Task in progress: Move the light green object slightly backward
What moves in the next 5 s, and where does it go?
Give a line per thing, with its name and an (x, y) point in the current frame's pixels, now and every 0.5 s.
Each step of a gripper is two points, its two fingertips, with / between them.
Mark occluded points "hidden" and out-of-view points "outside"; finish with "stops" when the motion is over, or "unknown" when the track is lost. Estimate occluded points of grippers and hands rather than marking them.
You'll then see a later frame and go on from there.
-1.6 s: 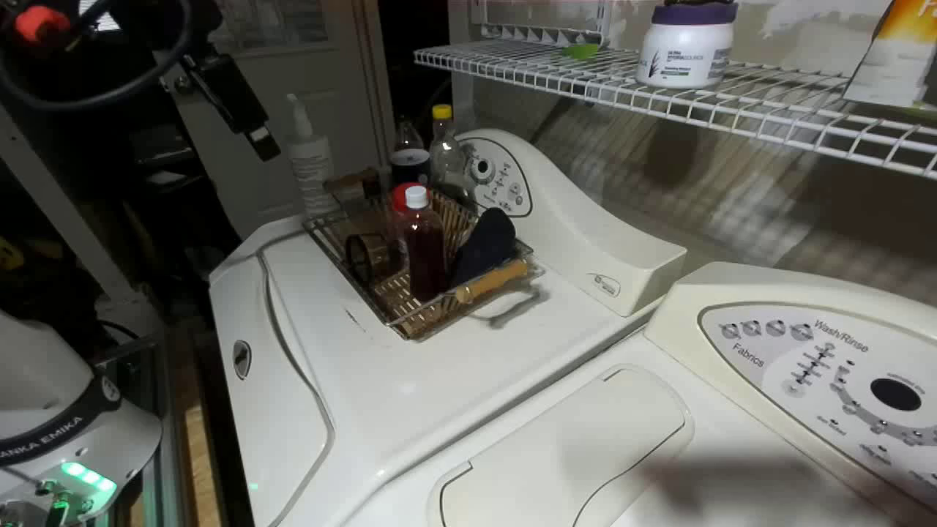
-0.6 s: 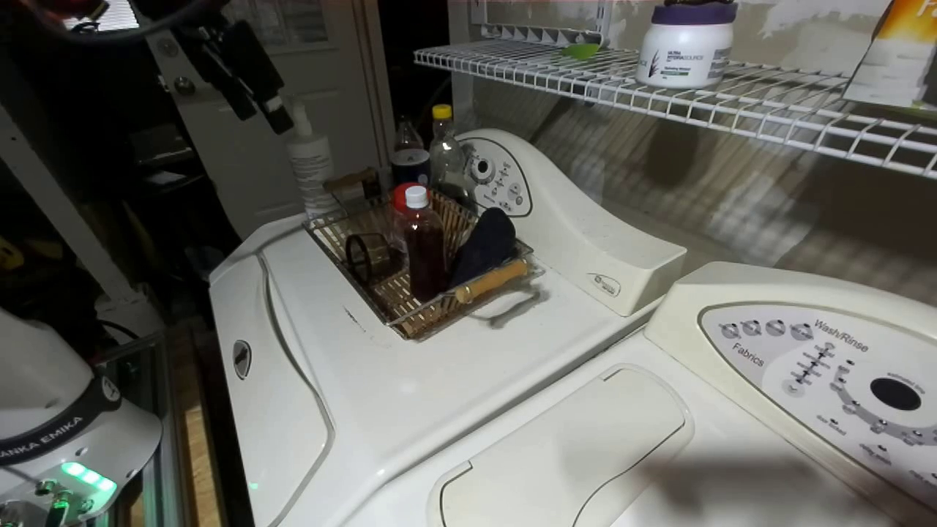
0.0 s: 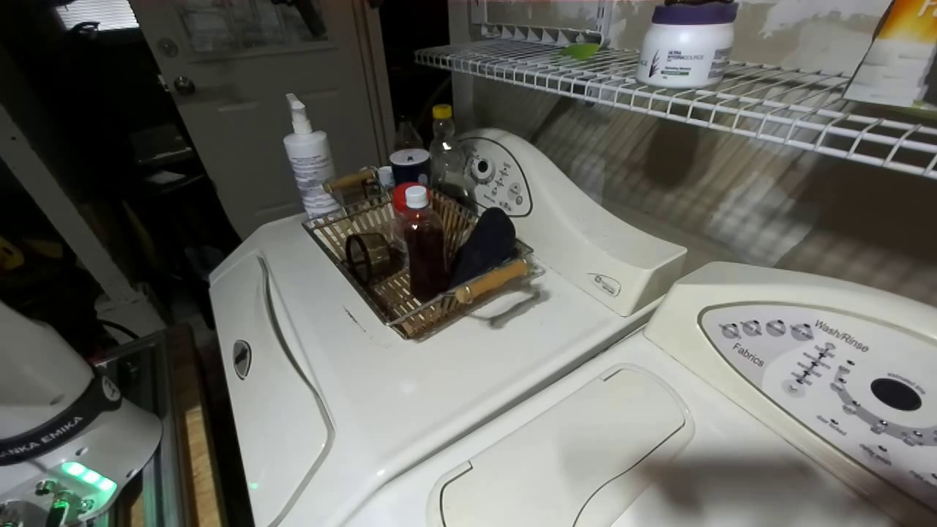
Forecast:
gripper: (376, 6)/(324, 33) outside outside outside outside outside/(449, 7) outside/(477, 13) (548, 0)/(498, 25) (549, 3)/(499, 28) (574, 13)/(522, 37) (579, 30)/(528, 51)

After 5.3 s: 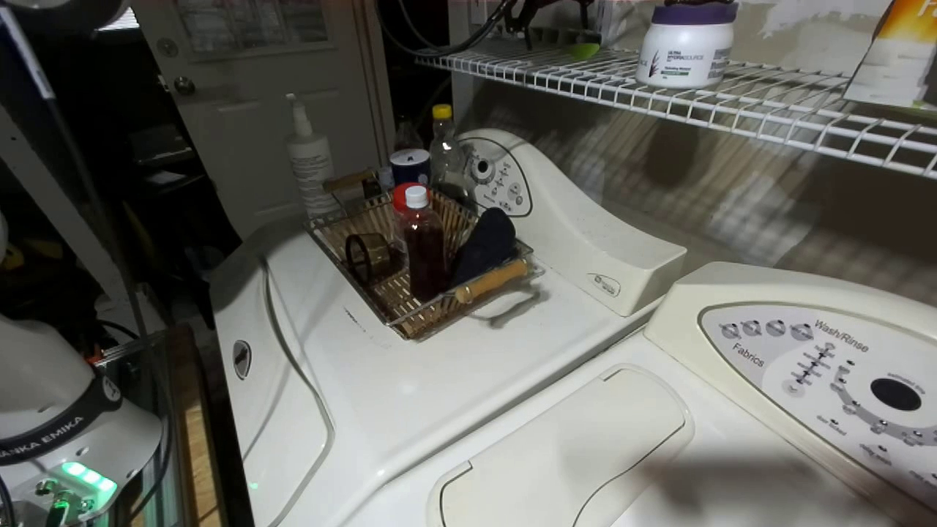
small light green object: (581, 51) (581, 51) (581, 51) (580, 51) (578, 50) (576, 46) (575, 39) (573, 32) (568, 33) (555, 40) (544, 47)
gripper: (582, 27)/(531, 47) (591, 29)/(540, 49) (589, 44)/(555, 56) (578, 52)/(572, 54) (577, 51)/(572, 53) (577, 51)/(572, 53) (586, 34)/(581, 37) (590, 19)/(585, 22) (581, 25)/(575, 26) (562, 31)/(556, 31) (540, 48)/(535, 47)

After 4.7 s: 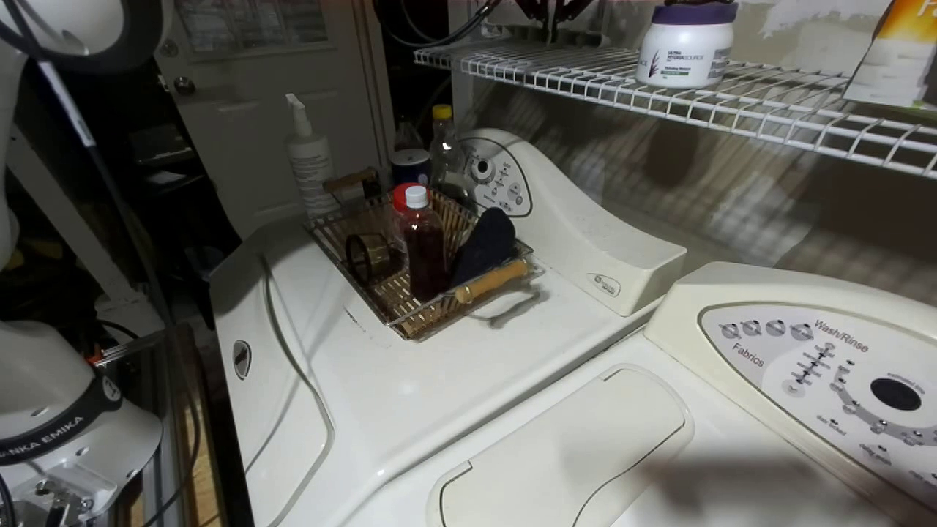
small light green object: (548, 44) (540, 50) (533, 56) stops
gripper: (552, 40)/(546, 40) (535, 52)/(529, 51) (537, 57)/(532, 56) (561, 61)/(529, 56) (597, 35)/(542, 38) outside/(549, 10) outside outside outside outside (461, 3)/(409, 10)

